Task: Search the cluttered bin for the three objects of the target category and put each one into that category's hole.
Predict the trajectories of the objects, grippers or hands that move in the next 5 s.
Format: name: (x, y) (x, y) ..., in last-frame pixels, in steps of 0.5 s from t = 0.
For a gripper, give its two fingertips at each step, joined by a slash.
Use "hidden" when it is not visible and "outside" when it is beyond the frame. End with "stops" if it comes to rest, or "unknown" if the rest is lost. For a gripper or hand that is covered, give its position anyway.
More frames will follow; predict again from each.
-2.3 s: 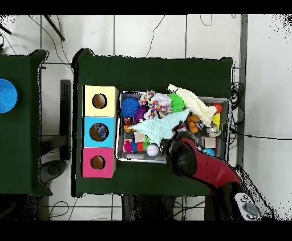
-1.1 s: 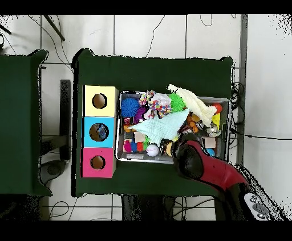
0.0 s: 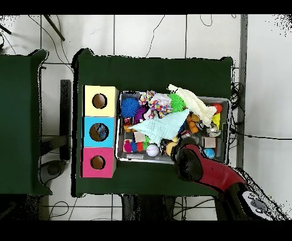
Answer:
gripper: (187, 129)/(191, 136) (186, 129)/(190, 136) (185, 129)/(190, 136) (187, 130)/(191, 137) (190, 132)/(194, 139) (191, 133)/(195, 140) (190, 133)/(194, 140) (188, 134)/(192, 140) stops

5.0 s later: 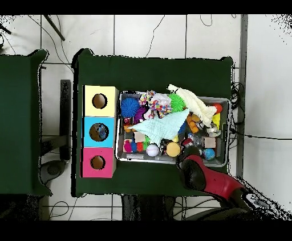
gripper: (189, 136)/(193, 142) (189, 135)/(193, 141) (190, 133)/(194, 139) (191, 131)/(195, 138) (200, 139)/(204, 145) (198, 140)/(203, 146) (186, 133)/(191, 139) (183, 131)/(188, 137) (184, 131)/(188, 137) (186, 133)/(191, 139) (198, 139)/(202, 145)

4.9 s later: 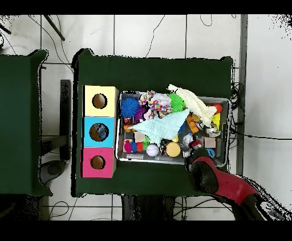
crumpled clear plastic: (190, 141) (190, 141) (190, 141) (190, 141) (191, 141) (191, 141) (191, 141) (188, 139) (186, 137) stops
gripper: (197, 138)/(201, 144) (200, 141)/(204, 147) (197, 141)/(201, 147) (195, 142)/(199, 148) (196, 143)/(200, 149) (196, 144)/(200, 150) (195, 143)/(199, 149) (189, 141)/(194, 147) (189, 141)/(191, 144) (189, 142)/(189, 142) (190, 141)/(190, 141)

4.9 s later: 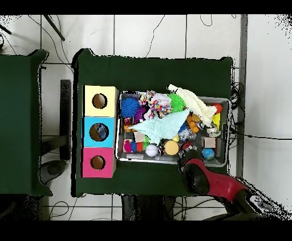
gripper: (189, 142)/(189, 142) (197, 137)/(197, 137) (202, 136)/(202, 136) (198, 133)/(202, 139) (194, 135)/(198, 141) (185, 140)/(190, 145) (182, 140)/(186, 145) (181, 139)/(185, 144) (181, 137)/(185, 142) (181, 137)/(185, 142) (182, 135)/(182, 136)

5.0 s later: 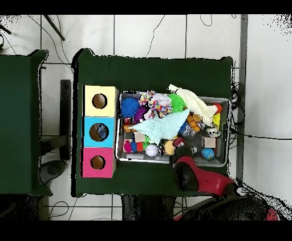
crumpled clear plastic: (188, 131) (191, 126) (193, 123) (196, 121) (198, 120) (199, 120) (196, 122) (194, 125) (193, 126) (194, 125) (194, 124)
gripper: (182, 135)/(182, 136) (186, 132)/(187, 133) (190, 130)/(191, 131) (193, 128)/(194, 129) (196, 127)/(197, 128) (197, 127)/(197, 128) (194, 131)/(195, 132) (192, 133)/(193, 134) (193, 134)/(194, 135) (194, 133)/(195, 134) (193, 131)/(194, 132)

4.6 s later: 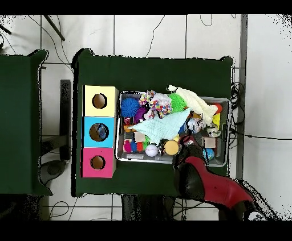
crumpled clear plastic: (194, 125) (194, 123) (192, 122) (186, 123) (178, 127) (171, 131) (164, 132) (148, 136) (135, 137) (130, 135) (130, 134)
red ball: hidden (1, 140) (1, 161) (1, 169) stops
gripper: (194, 133)/(195, 134) (193, 131)/(194, 132) (191, 130)/(191, 131) (185, 130)/(186, 131) (177, 134)/(178, 136) (170, 138)/(171, 139) (163, 138)/(164, 140) (151, 142)/(152, 143) (140, 147)/(141, 148) (135, 146)/(135, 146) (135, 140)/(135, 140)

